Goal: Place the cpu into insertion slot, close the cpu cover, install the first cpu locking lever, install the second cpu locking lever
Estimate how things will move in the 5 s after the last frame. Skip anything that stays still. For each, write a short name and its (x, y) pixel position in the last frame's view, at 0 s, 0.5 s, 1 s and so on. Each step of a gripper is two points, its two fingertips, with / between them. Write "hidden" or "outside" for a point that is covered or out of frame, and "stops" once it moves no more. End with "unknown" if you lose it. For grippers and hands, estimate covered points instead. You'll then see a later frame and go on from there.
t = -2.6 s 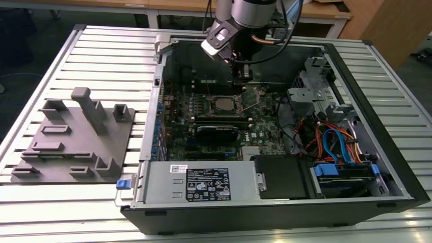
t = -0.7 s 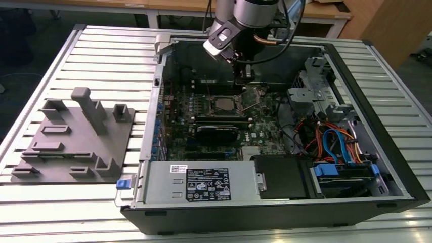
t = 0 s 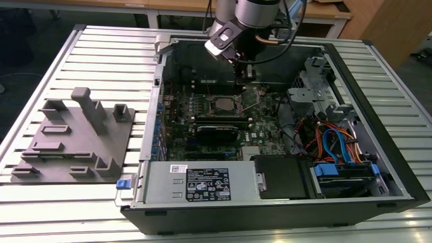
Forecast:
gripper: (236, 93)/(236, 93) (237, 93)/(237, 93) (238, 93)/(238, 93) (238, 93)/(238, 93) (239, 93)/(239, 93) (240, 93)/(240, 93) (242, 93)/(242, 93) (245, 93)/(245, 93) (249, 93)/(249, 93) (253, 94)/(253, 94) (256, 95)/(256, 95)

